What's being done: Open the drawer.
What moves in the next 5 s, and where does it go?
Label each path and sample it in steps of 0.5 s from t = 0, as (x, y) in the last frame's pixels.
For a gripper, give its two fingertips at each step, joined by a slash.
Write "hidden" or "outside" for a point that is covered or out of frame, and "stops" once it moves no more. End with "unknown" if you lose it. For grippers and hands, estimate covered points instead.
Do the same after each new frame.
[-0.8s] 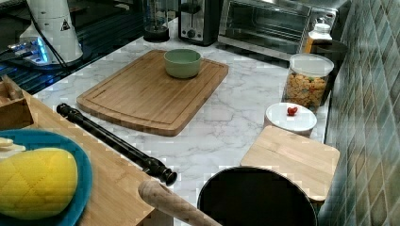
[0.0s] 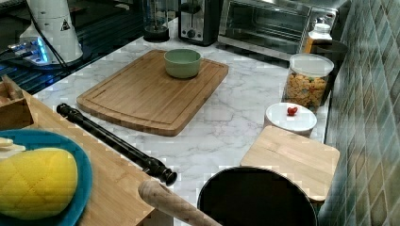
black robot gripper: outside outside (174, 57)/(206, 45) (156, 81)/(190, 67) (139, 99)/(176, 84) (124, 113)/(163, 99) (113, 125)/(155, 111) (103, 136)/(147, 122) (98, 143)/(143, 131) (95, 148)/(141, 139) (99, 149)/(145, 140)

